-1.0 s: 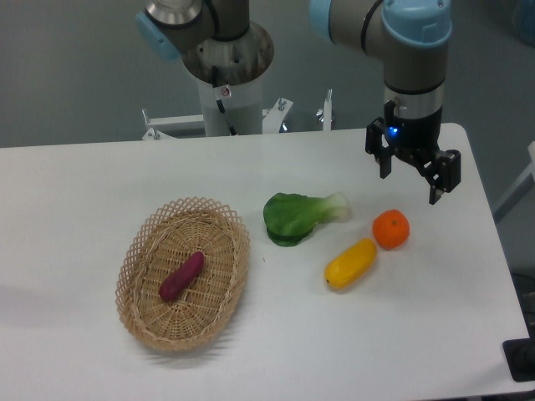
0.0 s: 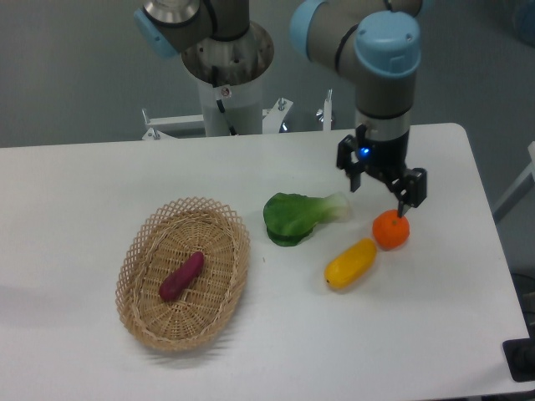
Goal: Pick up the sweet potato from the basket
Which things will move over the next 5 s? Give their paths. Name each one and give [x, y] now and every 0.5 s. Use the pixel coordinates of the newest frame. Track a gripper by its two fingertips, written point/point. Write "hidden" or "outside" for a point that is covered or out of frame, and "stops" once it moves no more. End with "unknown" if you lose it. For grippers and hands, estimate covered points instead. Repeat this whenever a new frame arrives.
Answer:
purple sweet potato: [181, 277] [181, 277] [181, 277] [181, 277] [181, 277] [181, 277] [181, 277] [180, 279] [212, 300] [310, 278] [347, 263]
gripper: [402, 211]/[359, 187] [346, 246]/[299, 231] [271, 262]/[230, 243] [217, 271]/[183, 246] [207, 271]/[175, 245] [206, 272]/[174, 246] [197, 273]/[185, 264] [193, 274]/[188, 270] [216, 294]/[211, 290] [323, 275]/[317, 271] [386, 242]/[379, 238]

